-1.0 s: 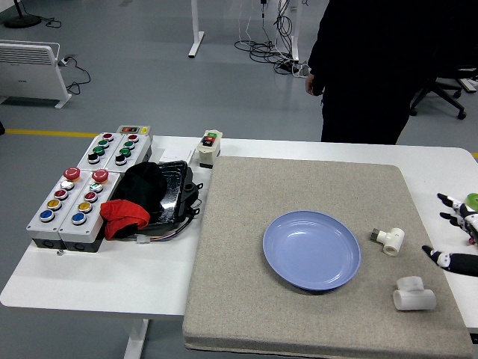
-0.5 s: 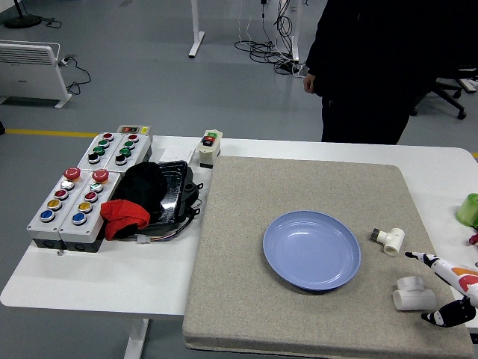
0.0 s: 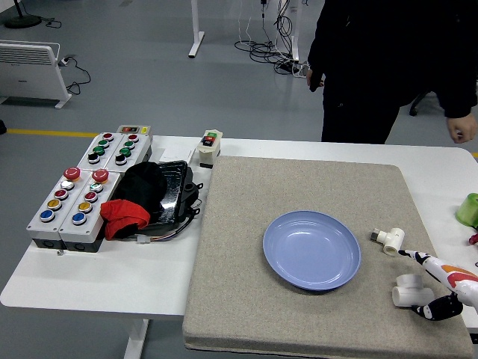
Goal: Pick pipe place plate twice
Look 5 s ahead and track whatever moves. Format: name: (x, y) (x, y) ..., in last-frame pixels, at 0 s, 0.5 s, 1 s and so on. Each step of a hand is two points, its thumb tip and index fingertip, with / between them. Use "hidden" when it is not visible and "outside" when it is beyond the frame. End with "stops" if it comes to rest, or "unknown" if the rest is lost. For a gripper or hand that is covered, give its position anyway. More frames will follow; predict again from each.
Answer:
white plastic pipe valve: (412, 292) (412, 286) (408, 268) (358, 245) (329, 243) (326, 254) stops
black and white robot hand: (412, 307)/(399, 252) (409, 302)/(395, 265) (405, 284)/(392, 250) (356, 262)/(342, 228) (328, 259)/(312, 227) (331, 254)/(321, 205) (383, 232)/(386, 182) (389, 245)/(389, 203) (383, 257)/(382, 218) (383, 256)/(382, 225) (384, 248)/(381, 222)
human hand on the left: (323, 85)/(311, 87) (351, 92)/(344, 94) outside (418, 93)/(412, 96) (416, 94)/(410, 95) (429, 88)/(422, 94) (432, 92)/(427, 96) (427, 66)/(423, 70) (412, 89)/(409, 91) (369, 102)/(362, 103) (360, 122)/(357, 125)
human hand on the right: (455, 140)/(460, 142) (462, 146)/(468, 151) (438, 141)/(439, 148) outside outside outside outside (463, 115)/(468, 118) outside outside outside

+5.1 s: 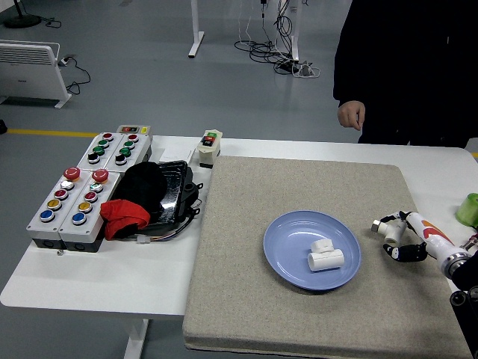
white pipe tee with metal end: (390, 231) (338, 211) (305, 224) (299, 237) stops
black and white robot hand: (384, 246)/(381, 221) (334, 229)/(328, 201) (304, 242)/(294, 215) (300, 255)/(288, 220) (300, 243)/(294, 197) (350, 196)/(361, 158) (420, 164)/(443, 141) (453, 173)/(474, 156) (458, 176)/(477, 159) (458, 179)/(477, 162) (457, 180)/(477, 163)
human hand on the left: (360, 126)/(358, 129) (339, 115)/(335, 119) (368, 114)/(362, 119) (388, 110)/(383, 114) (379, 104)/(374, 108) (370, 98)/(366, 101) (366, 92)/(363, 95) (363, 93)/(360, 96) (363, 93)/(359, 96) (357, 98)/(354, 102) (350, 107)/(347, 110)
human hand on the right: outside outside outside outside (458, 141)/(464, 145) (444, 136)/(452, 141) (428, 127)/(438, 132) (423, 125)/(429, 130) (423, 132)/(426, 138) (444, 142)/(451, 146) (468, 152)/(474, 158)

